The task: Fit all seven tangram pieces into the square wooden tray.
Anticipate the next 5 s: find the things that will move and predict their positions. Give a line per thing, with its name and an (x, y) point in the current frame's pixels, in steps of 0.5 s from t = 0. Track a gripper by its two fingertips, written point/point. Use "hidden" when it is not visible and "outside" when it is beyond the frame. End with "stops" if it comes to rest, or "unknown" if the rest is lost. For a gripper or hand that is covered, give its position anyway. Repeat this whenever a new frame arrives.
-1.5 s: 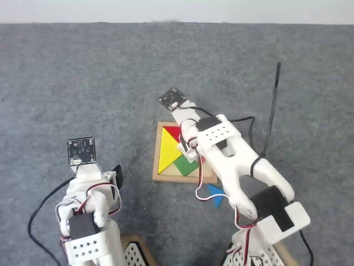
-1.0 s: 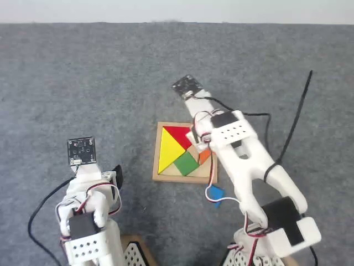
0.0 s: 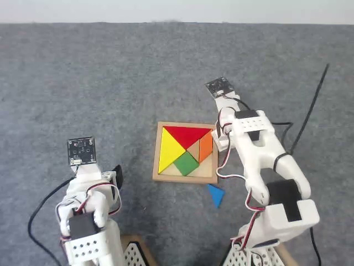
right gripper: (226, 143)/(238, 136) (228, 142)/(240, 136) (230, 141)/(243, 135) (229, 148)/(242, 143) (219, 184)/(233, 177) (215, 193)/(228, 184) (212, 199)/(224, 189) (212, 198)/(221, 191) (215, 198)/(224, 190) (219, 192)/(228, 184) (224, 167)/(229, 158)

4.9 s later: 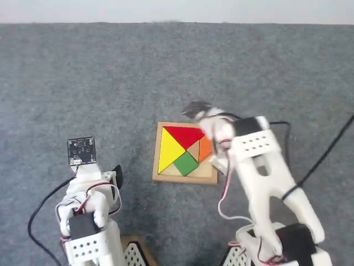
right gripper: (227, 167)/(233, 157) (209, 169)/(213, 159) (191, 172)/(193, 161) (177, 173)/(176, 162) (177, 174)/(176, 160) (182, 164)/(183, 151) (184, 159)/(188, 148) (184, 163)/(188, 154) (183, 166)/(187, 159) (202, 157)/(207, 151) (233, 135)/(241, 133)

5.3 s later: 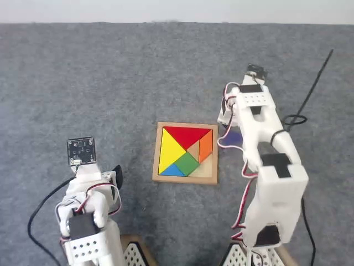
purple triangle piece: (233, 139) (235, 143) (238, 147) (240, 150) hidden hidden hidden hidden (231, 152) (232, 152) hidden
right gripper: (233, 129)/(241, 129) (233, 130)/(241, 131) (233, 132)/(242, 133) (234, 135)/(242, 136) (235, 145)/(240, 140) (236, 155)/(239, 144) (237, 163)/(238, 147) (236, 161)/(239, 146) (236, 159)/(241, 144) (235, 156)/(240, 142) (232, 157)/(234, 144)

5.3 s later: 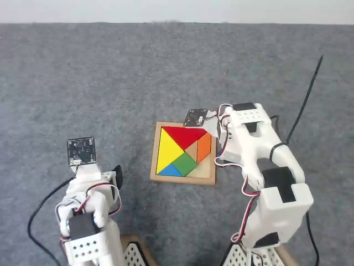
purple triangle piece: (230, 151) hidden hidden hidden hidden (243, 156) hidden (243, 158) (243, 158) (242, 163) (242, 165)
right gripper: (231, 158)/(232, 146) (233, 159)/(236, 147) (236, 160)/(239, 147) (237, 160)/(242, 148) (236, 157)/(243, 146) (236, 155)/(244, 144) (240, 160)/(247, 148) (238, 161)/(245, 150) (238, 161)/(246, 151) (235, 152)/(246, 147) (235, 156)/(246, 151)

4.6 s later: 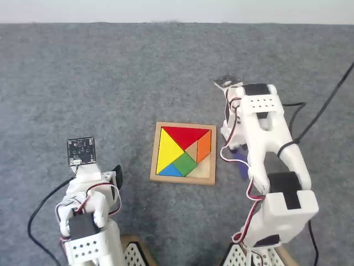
purple triangle piece: (242, 164) (242, 166) (243, 167) (241, 168) (214, 167) (196, 168) (194, 171) (194, 171) (194, 172) (195, 172) (198, 171)
right gripper: (235, 151)/(246, 146) (235, 158)/(247, 152) (236, 164)/(248, 158) (235, 168)/(247, 162) (207, 165)/(221, 164) (190, 164)/(204, 164) (184, 160)/(202, 160) (186, 164)/(203, 162) (190, 171)/(203, 165) (194, 177)/(204, 169) (199, 178)/(207, 171)

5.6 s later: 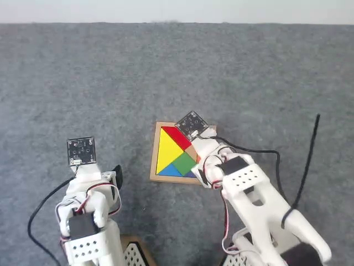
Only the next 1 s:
right gripper: (205, 180)/(211, 173) (228, 169)/(233, 166) (240, 163)/(245, 161)

